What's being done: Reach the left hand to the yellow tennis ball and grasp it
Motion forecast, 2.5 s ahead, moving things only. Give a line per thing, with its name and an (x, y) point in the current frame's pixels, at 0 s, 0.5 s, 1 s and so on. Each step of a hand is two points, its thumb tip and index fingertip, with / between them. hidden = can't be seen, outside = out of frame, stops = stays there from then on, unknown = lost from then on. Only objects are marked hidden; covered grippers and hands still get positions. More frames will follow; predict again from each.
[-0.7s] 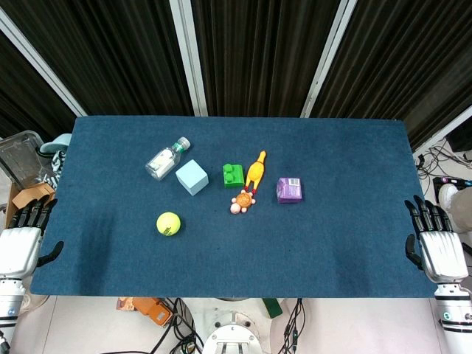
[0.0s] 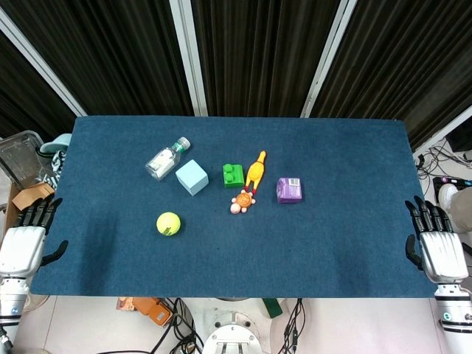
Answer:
left robot hand: (66, 242)/(61, 199) (125, 236)/(131, 195) (154, 242)/(165, 201) (165, 242)/(178, 204) (164, 235)/(176, 203) (162, 229)/(171, 203)

